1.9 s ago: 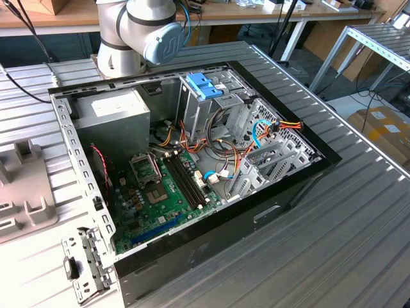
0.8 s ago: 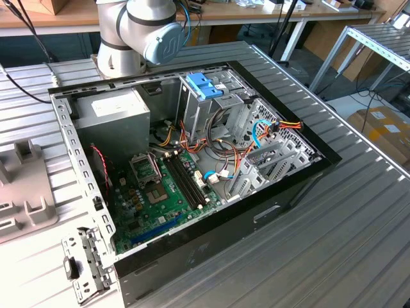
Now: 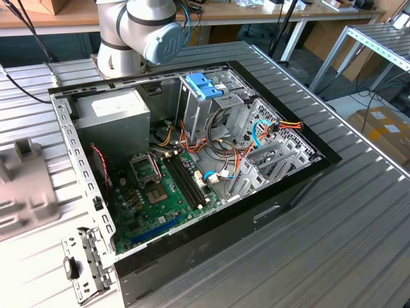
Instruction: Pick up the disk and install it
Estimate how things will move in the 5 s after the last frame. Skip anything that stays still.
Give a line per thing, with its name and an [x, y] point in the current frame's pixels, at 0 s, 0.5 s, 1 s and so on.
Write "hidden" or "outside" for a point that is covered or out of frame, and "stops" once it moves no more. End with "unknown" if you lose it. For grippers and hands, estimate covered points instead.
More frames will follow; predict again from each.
gray plastic holder tray: [24, 190] [24, 189] [24, 189] [24, 189] [24, 188] [24, 187] [24, 187] [24, 185] [23, 183] stops

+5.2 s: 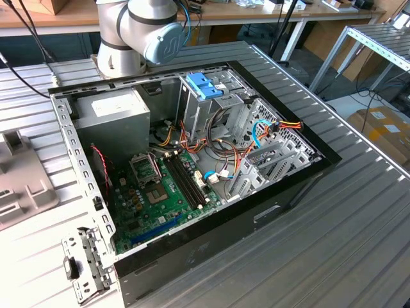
gray plastic holder tray: [22, 180] [21, 179] [21, 179] [21, 180] [24, 185] [26, 188] [27, 190] stops

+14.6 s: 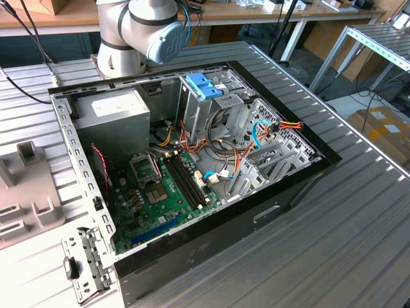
gray plastic holder tray: [26, 196] [26, 195] [26, 194] [25, 193] [24, 191] [24, 189] stops

